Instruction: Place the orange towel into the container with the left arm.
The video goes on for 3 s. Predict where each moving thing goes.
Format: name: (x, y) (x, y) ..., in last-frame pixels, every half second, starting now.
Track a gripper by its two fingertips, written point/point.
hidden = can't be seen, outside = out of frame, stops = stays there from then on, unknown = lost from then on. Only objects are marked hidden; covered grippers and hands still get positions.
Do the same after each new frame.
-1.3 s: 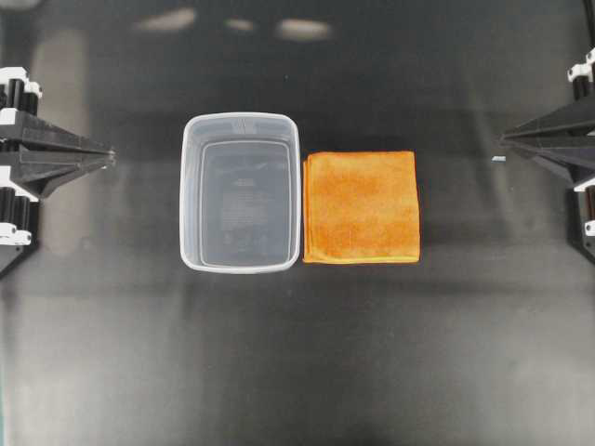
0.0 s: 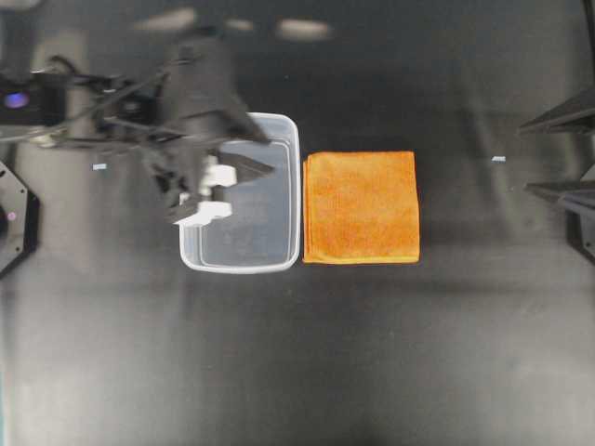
orange towel: (361, 207) (361, 207) (361, 207) (361, 208) (332, 203) (284, 193) (244, 185)
left gripper: (271, 142)/(275, 170) (345, 156)/(347, 195) (370, 169)/(369, 214) (364, 189)/(362, 214) (331, 192)/(329, 201) (279, 180)/(277, 189) (236, 170)/(235, 178)
right gripper: (517, 130)/(524, 187) (522, 127)/(528, 184) (524, 125)/(529, 182) stops

